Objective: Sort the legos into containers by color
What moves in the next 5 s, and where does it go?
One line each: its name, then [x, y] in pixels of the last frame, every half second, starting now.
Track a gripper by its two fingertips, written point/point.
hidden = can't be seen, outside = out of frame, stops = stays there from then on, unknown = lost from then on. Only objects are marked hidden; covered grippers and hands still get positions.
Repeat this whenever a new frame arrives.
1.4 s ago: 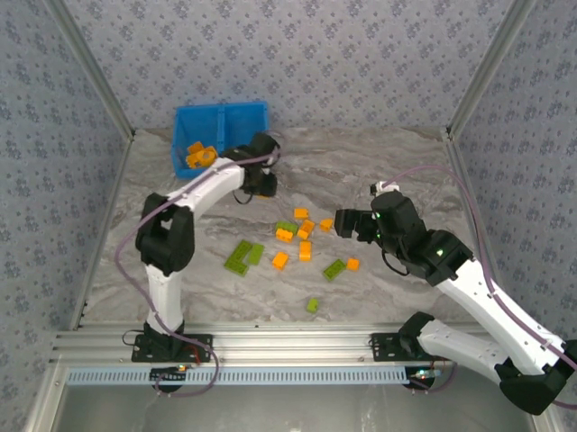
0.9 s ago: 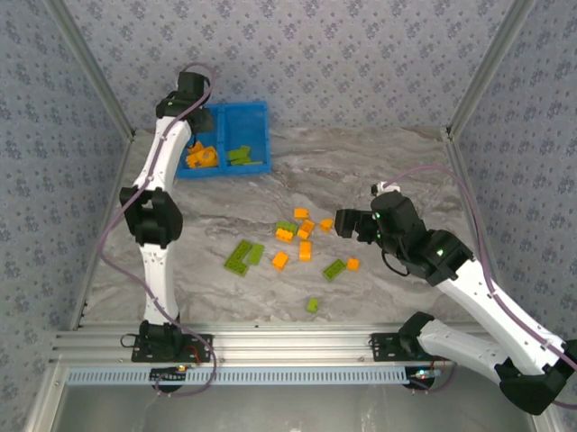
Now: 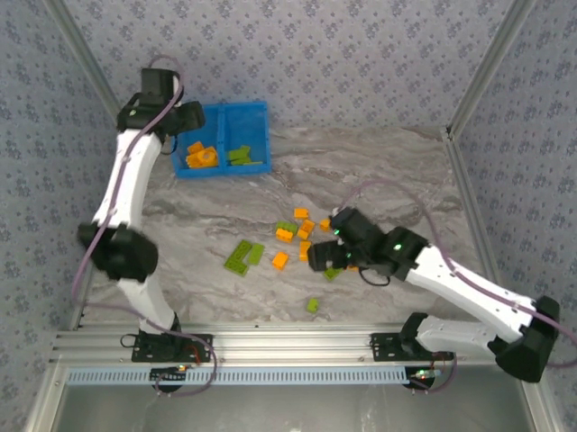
small green lego brick: [312, 305] hidden hidden hidden hidden hidden hidden hidden [261, 149] stops
robot's left gripper: [176, 121]/[197, 116] [206, 185]/[233, 188] [206, 185]/[233, 189] [206, 184]/[235, 188] [193, 193]/[225, 196] [188, 209]/[220, 210] [187, 215]/[219, 215] [188, 214]/[220, 213] [198, 209]/[228, 207] [204, 211]/[234, 210] [204, 213]/[234, 212]
robot's right gripper: [315, 256]/[348, 250] [305, 320]/[332, 300] [304, 314]/[319, 300] [302, 300]/[311, 292] [257, 172]/[268, 169] [241, 163]/[251, 160] [236, 153]/[252, 148] [241, 147]/[267, 140] [312, 240]/[344, 238] [324, 264]/[352, 284] [328, 266]/[343, 279]

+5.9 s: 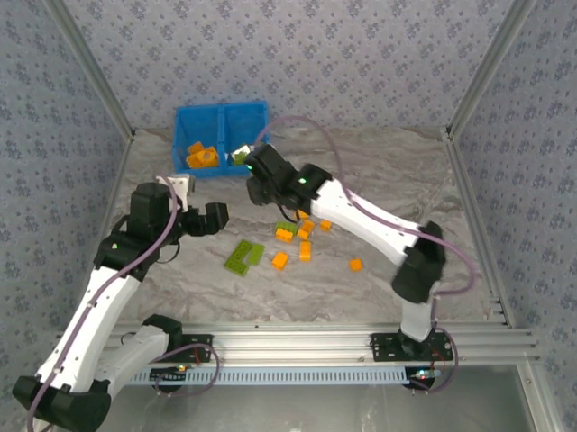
flat green lego plate: [242, 250] [242, 250] [242, 250] [242, 250] [242, 250] hidden hidden [242, 230] hidden [244, 142] hidden
robot's left gripper: [192, 210]/[224, 208] [187, 225]/[218, 221] [188, 230]/[218, 225] [190, 234]/[220, 229] [210, 249]/[240, 248] [226, 250]/[247, 253] [234, 250]/[245, 252] [238, 178]/[247, 179] [237, 130]/[247, 129] [234, 129]/[248, 127] [243, 164]/[259, 163]
robot's right gripper: [257, 187]/[268, 184] [245, 164]/[254, 161] [236, 148]/[246, 146] [229, 144]/[249, 140] [272, 153]/[304, 142] [289, 186]/[321, 175] [290, 186]/[322, 175] [309, 186]/[343, 178] [336, 194]/[372, 192] [343, 199]/[379, 199] [338, 195]/[374, 196]

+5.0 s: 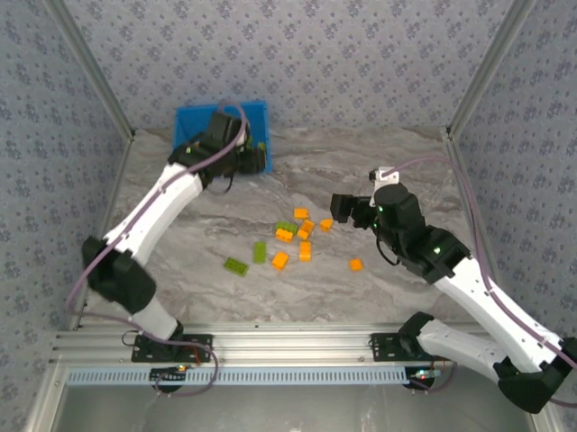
flat green lego plate: [260, 252] [260, 252] [258, 252] hidden hidden [249, 154] stops
robot's left gripper: [243, 162]/[259, 161] [243, 244]/[260, 244] [250, 252]/[264, 252] [258, 205]/[268, 205] [241, 140]/[251, 139] [243, 135]/[256, 135] [238, 136]/[252, 134] [196, 240]/[215, 225] [217, 281]/[240, 258] [229, 277]/[238, 270] [238, 213]/[247, 208]
robot's right gripper: [338, 195]/[374, 196] [334, 191]/[369, 194] [339, 192]/[374, 196] [340, 192]/[374, 197] [344, 195]/[377, 202] [350, 200]/[383, 207] [349, 201]/[382, 209] [334, 199]/[366, 206] [329, 202]/[361, 208] [337, 200]/[370, 208] [337, 200]/[370, 209]

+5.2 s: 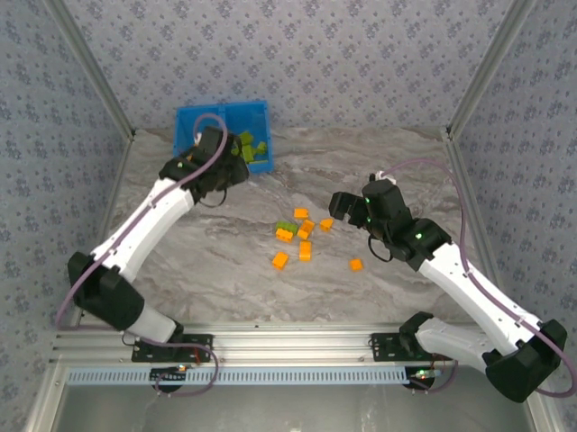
orange lego brick: [284, 235] [284, 235] [284, 235] [284, 235] hidden hidden hidden [252, 233] hidden hidden [226, 213]
robot's left gripper: [231, 175]/[240, 171] [238, 126]/[246, 123] [243, 128]/[253, 123] [247, 114]/[263, 107] [226, 131]/[249, 129] [187, 211]/[220, 209] [187, 214]/[220, 211] [180, 222]/[212, 214] [185, 243]/[215, 227] [212, 226]/[235, 213] [222, 223]/[231, 219]
robot's right gripper: [338, 200]/[370, 209] [343, 200]/[375, 210] [347, 202]/[379, 213] [344, 204]/[376, 214] [289, 231]/[316, 219] [276, 242]/[291, 229] [278, 243]/[285, 236] [248, 233]/[256, 226] [239, 206]/[258, 198] [290, 208]/[321, 200] [298, 209]/[330, 201]

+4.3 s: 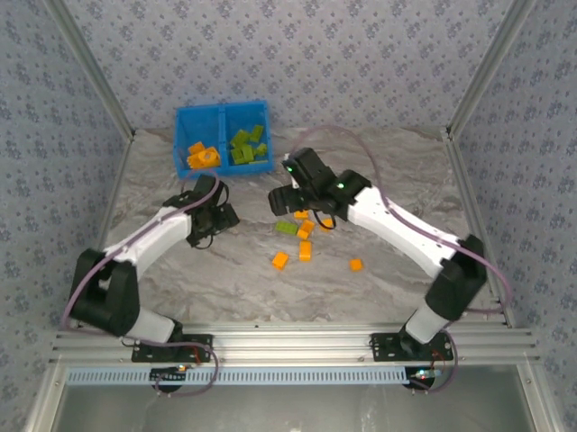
orange lego brick: hidden [229, 220] [221, 200] hidden hidden hidden [195, 148] stops
orange lego brick: [280, 260] [280, 260] [280, 260] [280, 260] [280, 260] [280, 260] hidden hidden hidden hidden [213, 134]
robot's left gripper: [202, 236]/[229, 221] [220, 222]/[234, 214] [213, 206]/[221, 202] [184, 142]/[191, 139] [189, 146]/[204, 137] [225, 181]/[247, 174] [267, 252]/[289, 262] [276, 255]/[284, 260] [223, 163]/[232, 162] [201, 132]/[209, 130] [192, 132]/[206, 126]
robot's right gripper: [276, 201]/[305, 193] [297, 210]/[329, 202] [298, 206]/[331, 198] [302, 206]/[336, 199] [308, 204]/[342, 198] [313, 204]/[348, 202] [321, 205]/[355, 206] [324, 204]/[358, 206] [323, 205]/[356, 208] [330, 209]/[364, 213] [332, 209]/[366, 214]

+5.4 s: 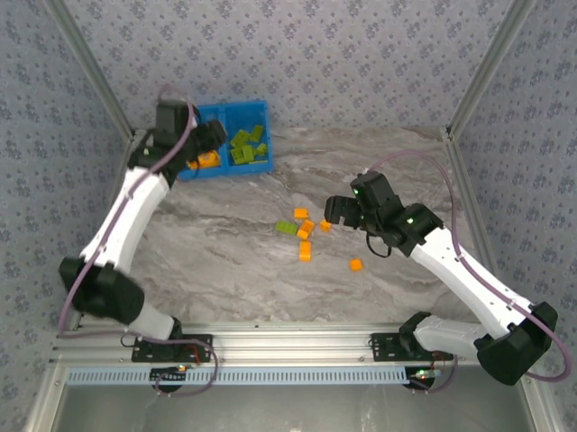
curved orange lego brick: [305, 251] [305, 251] hidden hidden hidden hidden [210, 142] stops
robot's left gripper: [203, 139]/[219, 132] [280, 245]/[297, 245] [295, 252]/[309, 253] [287, 226]/[296, 227] [209, 137]/[218, 133] [192, 125]/[201, 121] [198, 132]/[210, 127] [219, 106]/[233, 102] [286, 204]/[301, 208] [298, 223]/[314, 230] [302, 226]/[310, 230]
robot's right gripper: [333, 208]/[367, 213] [343, 208]/[376, 217] [349, 207]/[381, 218] [349, 208]/[381, 219] [347, 208]/[379, 220] [351, 209]/[382, 221] stops

